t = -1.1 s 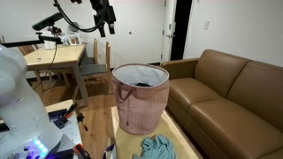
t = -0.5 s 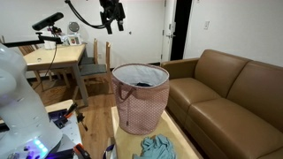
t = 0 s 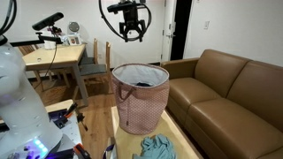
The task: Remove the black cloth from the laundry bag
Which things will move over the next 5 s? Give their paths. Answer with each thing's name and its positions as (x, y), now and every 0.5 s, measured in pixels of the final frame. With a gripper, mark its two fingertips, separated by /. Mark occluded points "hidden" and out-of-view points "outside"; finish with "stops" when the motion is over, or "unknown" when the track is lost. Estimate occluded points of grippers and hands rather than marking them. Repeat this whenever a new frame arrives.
black cloth: (142, 93) (142, 93) (142, 93) (142, 93) (142, 93) (142, 93) hidden hidden hidden (142, 90) (141, 83)
gripper: (140, 42)/(128, 42) (144, 55)/(131, 55) (145, 61)/(132, 61) (145, 78)/(133, 76) (146, 80)/(135, 79) (144, 89)/(133, 88) (143, 97)/(133, 96) (143, 98)/(136, 97) (141, 95)/(139, 95) (143, 83)/(141, 83) (141, 78)/(139, 78)

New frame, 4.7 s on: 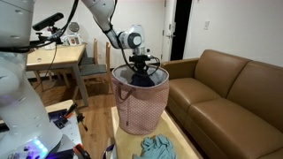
black cloth: (142, 85) (141, 81) (145, 77) (149, 72) (152, 91) (151, 100) (153, 115) (156, 133) (160, 142) (162, 140) (157, 144)
gripper: (142, 78)/(140, 78) (141, 77)/(139, 77) (146, 57)/(143, 58) (150, 58)/(148, 58) (154, 87)/(152, 86) (153, 91)/(152, 90) (156, 113)/(154, 110) (158, 138)/(157, 135) (167, 137)/(165, 134) (165, 134)/(163, 132) (157, 144)/(155, 142)

